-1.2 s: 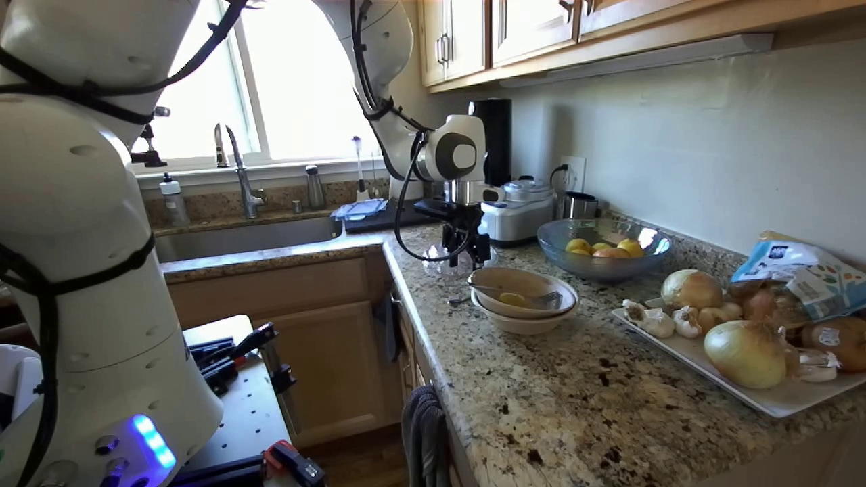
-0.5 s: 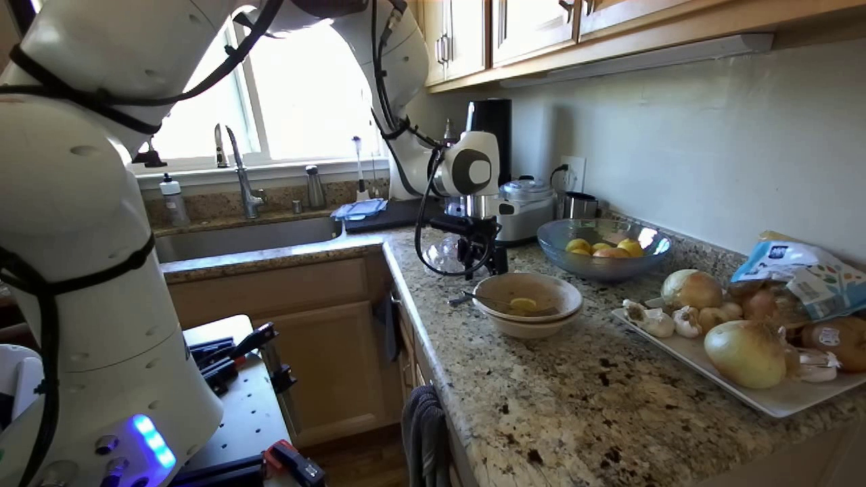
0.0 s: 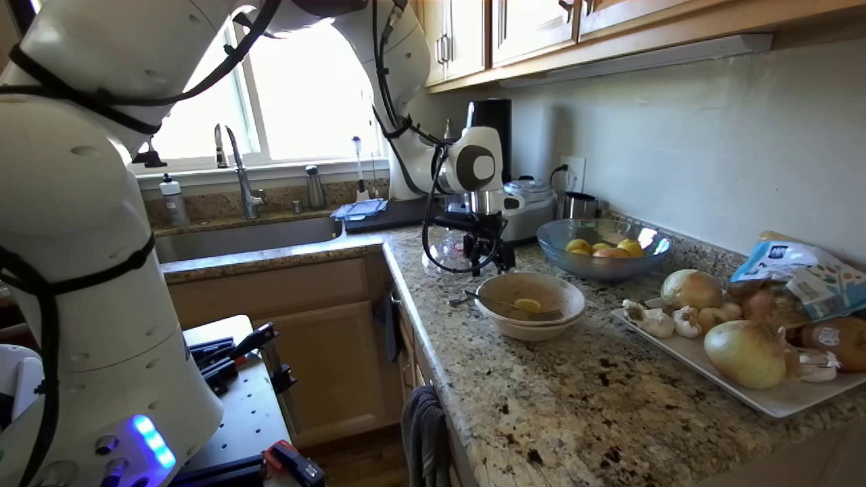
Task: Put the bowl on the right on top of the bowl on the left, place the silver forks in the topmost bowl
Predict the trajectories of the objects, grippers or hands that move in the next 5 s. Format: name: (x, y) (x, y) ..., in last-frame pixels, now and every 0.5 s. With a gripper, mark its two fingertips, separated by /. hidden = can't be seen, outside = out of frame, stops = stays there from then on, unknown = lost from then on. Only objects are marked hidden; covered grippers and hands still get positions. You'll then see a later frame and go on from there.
silver fork: (482, 292) (482, 292) (482, 292) (482, 292) (482, 292) (482, 292) (482, 292) (484, 279) (486, 248) (503, 249) (511, 271)
gripper: (502, 283)/(477, 275) (488, 276)/(464, 269) (493, 278)/(468, 272) (501, 284)/(477, 277) (499, 289)/(482, 284) (490, 287)/(487, 286) (492, 288)/(490, 287) (494, 273)/(491, 272) (498, 247)/(496, 247) (516, 249)/(513, 249) (525, 272)/(523, 272)

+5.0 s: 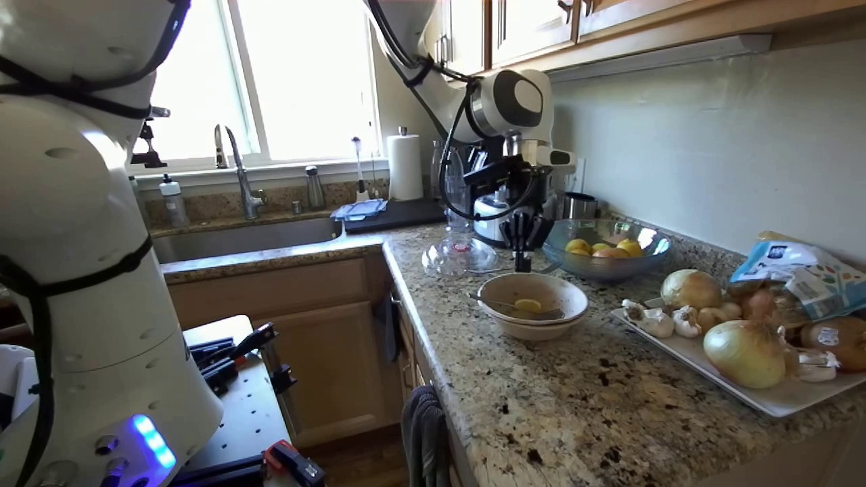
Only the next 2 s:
silver fork: (511, 271) (509, 298) (510, 310) stops
gripper: (525, 272)/(523, 272) (521, 301)/(519, 300) (522, 311)/(520, 310) (534, 305)/(524, 303) (545, 274)/(521, 271)

